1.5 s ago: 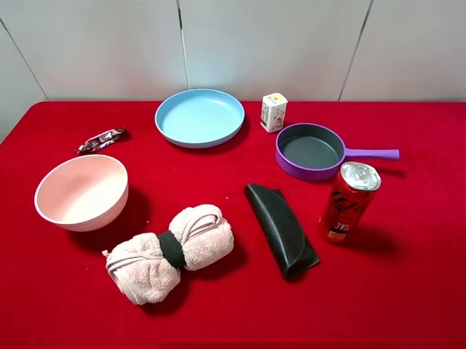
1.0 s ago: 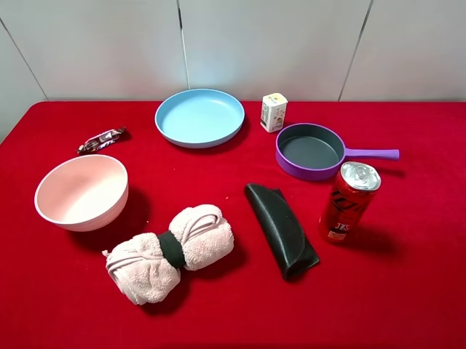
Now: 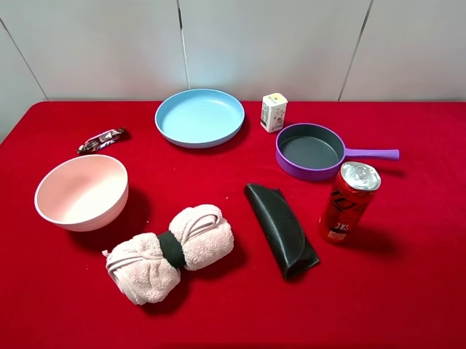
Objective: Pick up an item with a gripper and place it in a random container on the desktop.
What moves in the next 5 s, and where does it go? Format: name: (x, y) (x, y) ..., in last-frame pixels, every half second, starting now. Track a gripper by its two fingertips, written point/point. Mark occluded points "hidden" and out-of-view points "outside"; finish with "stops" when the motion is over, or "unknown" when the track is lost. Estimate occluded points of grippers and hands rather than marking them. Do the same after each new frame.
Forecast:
black robot gripper: outside outside outside outside outside (437, 173)/(465, 133) (392, 182)/(430, 139) (355, 188)/(400, 145) (339, 186)/(381, 149) (332, 191)/(372, 158) (328, 201)/(368, 169)

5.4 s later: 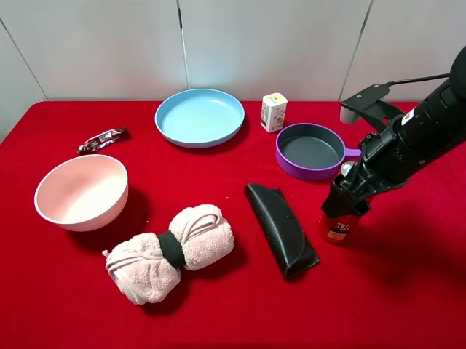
red soda can: (349, 203) (348, 203) (349, 192) (352, 162) (360, 126) (340, 102) (318, 103) (311, 112) (316, 119) stops
black robot gripper: (325, 209)/(364, 178) (331, 205)/(362, 182) (335, 191)/(363, 172) (339, 160)/(367, 142) (347, 121)/(375, 105) (328, 95)/(355, 82) (307, 95)/(333, 84) (300, 105)/(324, 95) (306, 113)/(329, 103) stops

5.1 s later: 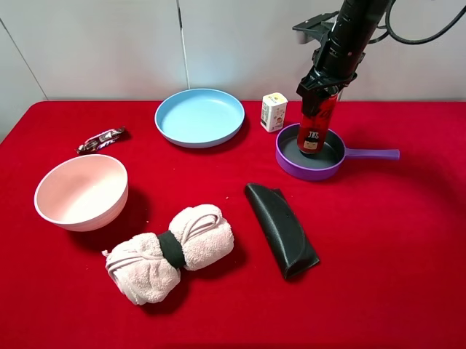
black robot gripper: (307, 114)/(331, 104) (305, 117)/(333, 103) (303, 119)/(336, 101) (305, 109)/(341, 89) (308, 94)/(347, 74) (321, 89)/(364, 68) (349, 105)/(397, 81) (394, 145)/(440, 116) (431, 181)/(465, 149) outside outside

